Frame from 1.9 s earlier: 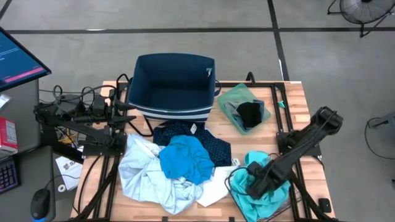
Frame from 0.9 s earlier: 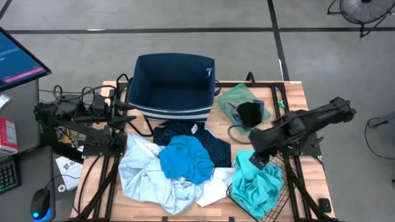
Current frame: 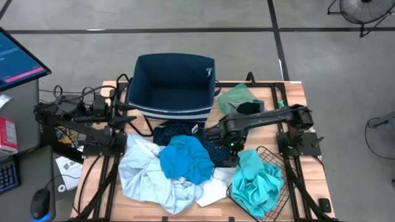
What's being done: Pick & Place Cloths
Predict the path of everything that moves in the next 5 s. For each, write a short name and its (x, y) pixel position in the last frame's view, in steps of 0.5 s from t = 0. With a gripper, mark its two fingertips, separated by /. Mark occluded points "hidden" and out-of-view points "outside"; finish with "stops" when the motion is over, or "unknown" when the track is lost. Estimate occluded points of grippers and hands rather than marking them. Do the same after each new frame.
robot's right gripper: (236, 162)/(240, 151) (237, 161)/(241, 150) (239, 155)/(239, 155) (248, 153)/(248, 153) (274, 183)/(274, 183) (256, 190)/(256, 190) (258, 192)/(262, 189) (249, 159)/(256, 156) (243, 148)/(248, 145) (241, 152)/(245, 148) (241, 154)/(247, 146)

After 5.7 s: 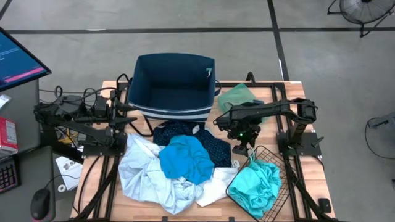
robot's left gripper: (138, 110)/(138, 118) (138, 110)/(138, 118) (138, 110)/(138, 118) (138, 110)/(138, 118) (142, 110)/(142, 119) (141, 107)/(141, 116) (140, 106)/(141, 114) (140, 105)/(140, 114) (139, 103)/(140, 112) (137, 99)/(138, 109) (156, 114)/(155, 127)
robot's right gripper: (248, 156)/(253, 148) (247, 159)/(253, 151) (249, 159)/(253, 153) (251, 155)/(251, 155) (252, 152)/(252, 152) (267, 177)/(267, 177) (265, 187)/(265, 187) (256, 184)/(256, 184) (257, 186)/(258, 184) (258, 187)/(262, 181) (255, 187)/(256, 184)

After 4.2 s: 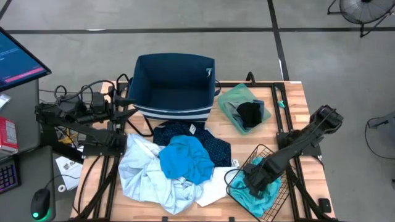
bright blue cloth: (186, 160) (186, 160) (186, 160) (186, 160) (186, 160) (186, 160) (188, 159) (188, 156) (178, 146) (177, 142) (179, 137)
robot's left gripper: (138, 101)/(139, 110) (139, 100)/(139, 112) (169, 128)/(167, 141) (174, 161)/(170, 173) (177, 168)/(172, 181) (179, 168)/(175, 180) (176, 168)/(174, 175) (175, 164)/(175, 164) (173, 131)/(173, 131) (174, 127)/(174, 127) (174, 128)/(174, 128)
robot's right gripper: (258, 186)/(259, 182) (260, 188)/(264, 182) (246, 177)/(245, 175) (236, 159)/(233, 155) (233, 154)/(231, 149) (232, 156)/(230, 151) (232, 156)/(230, 151) (230, 151)/(229, 145) (208, 139)/(208, 131) (183, 143)/(184, 125) (172, 137)/(175, 122)

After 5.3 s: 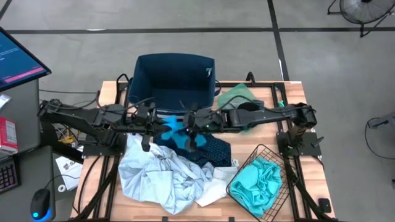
bright blue cloth: (182, 133) (213, 119) (254, 157) (262, 166) (264, 175) (263, 177) (263, 179) stops
robot's left gripper: (174, 127)/(174, 128) (174, 129)/(173, 137) (175, 121)/(174, 133) (175, 122)/(174, 132) (175, 122)/(174, 132) (175, 122)/(174, 132) (175, 121)/(174, 132) (175, 123)/(174, 136) (168, 147)/(164, 159) (171, 167)/(166, 178) (179, 173)/(174, 186)
robot's right gripper: (176, 129)/(177, 128) (212, 115)/(212, 115) (255, 153)/(255, 153) (266, 165)/(266, 165) (269, 191)/(269, 191) (263, 188)/(263, 188) (262, 187)/(263, 186) (260, 191)/(265, 182) (258, 185)/(263, 177) stops

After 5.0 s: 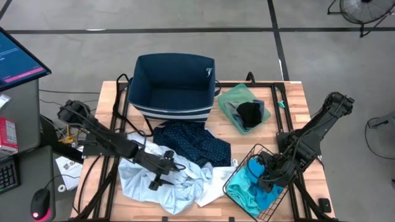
pale blue shirt: (160, 176) (161, 173) (162, 171) (167, 163) (166, 128) (150, 76) (147, 42) (161, 35) (171, 41) (175, 67) (171, 91)
robot's left gripper: (179, 173)/(174, 186) (179, 171)/(174, 184) (176, 173)/(176, 173) (172, 153)/(172, 153) (153, 118)/(153, 118) (124, 49)/(124, 49) outside outside (173, 2)/(174, 2) (174, 48)/(174, 48) (173, 78)/(173, 78)
robot's right gripper: (257, 185)/(262, 176) (257, 185)/(262, 176) (255, 182)/(260, 174) (240, 185)/(242, 176) (233, 176)/(234, 167) (230, 171)/(232, 162) (229, 168)/(231, 159) (229, 168)/(231, 159) (228, 167)/(231, 158) stops

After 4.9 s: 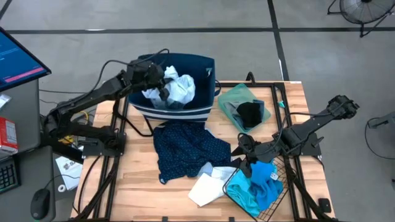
pale blue shirt: (171, 91) (172, 96) (177, 101) stops
navy dotted garment: (188, 150) (188, 150) (188, 150) (188, 150) (188, 150) (188, 150) (188, 150) (189, 151) (189, 151) (187, 148) (183, 141)
robot's left gripper: (173, 77)/(173, 78) (174, 85)/(176, 89) (173, 81)/(176, 94) (176, 120)/(175, 135) (186, 134)/(186, 148) (197, 140)/(196, 154) (201, 143)/(200, 156) (201, 148)/(200, 160) (199, 154)/(199, 156) (191, 131)/(191, 131) (138, 97)/(138, 97)
robot's right gripper: (228, 165)/(230, 155) (227, 165)/(230, 155) (227, 164)/(230, 155) (227, 165)/(230, 155) (226, 163)/(229, 153) (225, 158)/(227, 148) (225, 159)/(227, 148) (226, 161)/(227, 150) (228, 166)/(229, 155) (227, 166)/(227, 154) (223, 156)/(225, 146)

